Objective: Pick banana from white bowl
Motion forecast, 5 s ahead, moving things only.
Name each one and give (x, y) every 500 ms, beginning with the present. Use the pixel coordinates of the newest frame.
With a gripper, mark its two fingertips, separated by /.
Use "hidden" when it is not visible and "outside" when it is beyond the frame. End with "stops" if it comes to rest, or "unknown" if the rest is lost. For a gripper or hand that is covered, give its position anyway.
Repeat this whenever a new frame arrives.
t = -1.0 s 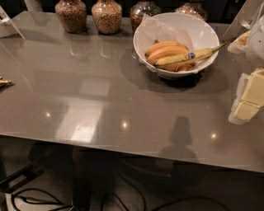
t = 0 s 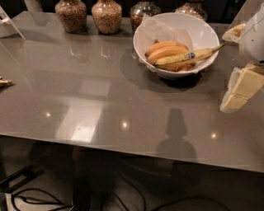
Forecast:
robot gripper: (223, 38)/(225, 110) (213, 20)/(213, 91) (203, 2)/(202, 71) (201, 5)/(200, 69) (200, 7)/(198, 62) (198, 22)/(196, 56) (198, 35)/(196, 60) (194, 41)/(193, 64) (190, 45)/(189, 66) (189, 48)/(188, 67) (189, 49)/(188, 66)

